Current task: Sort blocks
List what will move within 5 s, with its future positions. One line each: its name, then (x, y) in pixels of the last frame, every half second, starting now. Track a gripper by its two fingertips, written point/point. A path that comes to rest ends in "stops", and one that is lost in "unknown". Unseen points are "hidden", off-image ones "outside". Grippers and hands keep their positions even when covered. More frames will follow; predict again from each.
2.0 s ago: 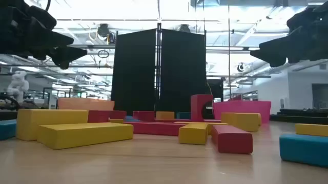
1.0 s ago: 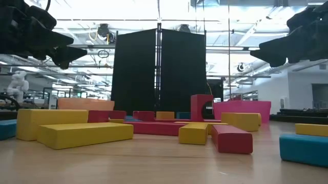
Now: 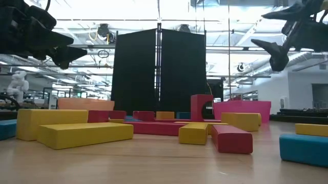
robot's left gripper: (86, 54)/(72, 43) (82, 6)/outside outside outside outside (87, 2)/outside (87, 22)/(96, 7) (83, 26)/(92, 12) (80, 28)/(89, 14) (79, 28)/(88, 15) (78, 29)/(87, 16)
robot's right gripper: (260, 16)/(251, 38) (255, 23)/(251, 43) (255, 23)/(251, 43) outside outside (251, 7)/(253, 18) (234, 38)/(235, 44) (214, 73)/(206, 77) (209, 72)/(195, 76) (208, 95)/(194, 95) (197, 94)/(189, 94)

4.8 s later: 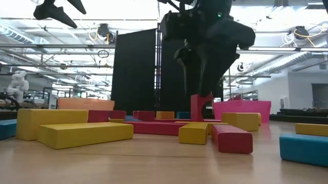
red arch block: (202, 109) (202, 109) (202, 109) (202, 107) (193, 59) (208, 38) (240, 54) (240, 80) (240, 96) hidden hidden
robot's left gripper: (78, 29)/(87, 16) (77, 29)/(87, 16) (77, 29)/(87, 16) (77, 29)/(87, 16) (78, 29)/(87, 16) (79, 29)/(88, 16) (82, 28)/(92, 19) (84, 50)/(94, 44) (84, 57)/(94, 52) stops
robot's right gripper: (198, 94)/(188, 94) (199, 95)/(190, 96) (198, 99)/(192, 99) (199, 97)/(195, 98) (169, 36)/(168, 39) (222, 11)/(223, 12) (236, 52)/(239, 53) (237, 76)/(241, 76) (238, 97)/(241, 96) (236, 105)/(240, 105) (232, 85)/(237, 85)

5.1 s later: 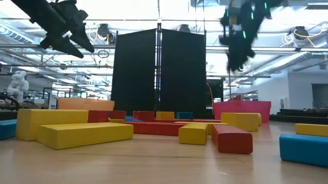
thin red plank block: (206, 122) (206, 122) (206, 122) (206, 122) (207, 115) (212, 78) (219, 52) (235, 73) (242, 98) hidden hidden
robot's right gripper: (224, 68)/(230, 70) (192, 26)/(194, 35) (200, 79)/(197, 84) (210, 125)/(203, 122) (207, 129)/(204, 127) (195, 80)/(195, 81) (219, 49)/(221, 50) (229, 75)/(232, 76) (234, 99)/(237, 99) (237, 108)/(240, 108) (235, 109)/(244, 108)

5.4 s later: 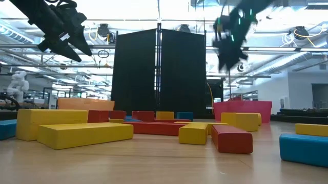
thin red plank block: (173, 122) (173, 122) (173, 122) (173, 122) (173, 122) (173, 122) (173, 122) (174, 122) (176, 96) (194, 53) (223, 57)
robot's right gripper: (216, 69)/(222, 71) (180, 29)/(181, 38) (180, 58)/(175, 65) (181, 102)/(176, 105) (181, 113)/(176, 115) (176, 106)/(173, 107) (178, 117)/(174, 117) (175, 124)/(173, 123) (181, 108)/(181, 109) (194, 43)/(194, 44) (231, 58)/(233, 58)

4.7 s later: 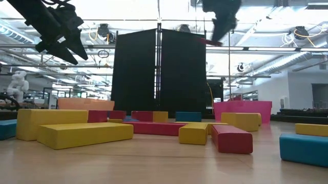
thin red plank block: (210, 42) (232, 66) (238, 98) hidden hidden hidden hidden hidden hidden hidden hidden
robot's right gripper: (215, 46)/(216, 46) (231, 70)/(233, 70) (238, 100)/(240, 100) (237, 102)/(243, 102) (218, 78)/(224, 81) (179, 29)/(181, 38) (163, 39)/(163, 54) (141, 66)/(147, 77) (147, 97)/(154, 103) (151, 123)/(159, 126) (164, 128)/(167, 128)

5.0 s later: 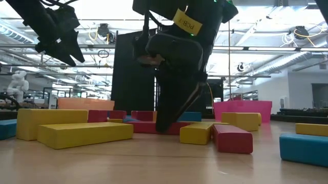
long red block: (158, 128) (151, 96) (187, 91) (223, 86) (238, 99) hidden hidden hidden hidden hidden hidden
robot's left gripper: (75, 66)/(84, 63) (75, 66)/(84, 62) (75, 66)/(84, 62) (74, 67)/(83, 63) (74, 67)/(84, 63) (74, 67)/(84, 63) (74, 67)/(84, 63) (74, 67)/(83, 63) (73, 67)/(83, 64) (70, 69)/(79, 66) (66, 71)/(75, 68)
robot's right gripper: (164, 128)/(167, 128) (151, 90)/(153, 91) (178, 68)/(179, 68) (224, 79)/(226, 79) (237, 101)/(240, 100) (236, 104)/(245, 103) (201, 60)/(208, 65) (186, 20)/(184, 34) (211, 48)/(196, 64) (240, 86)/(207, 94) (236, 117)/(198, 117)

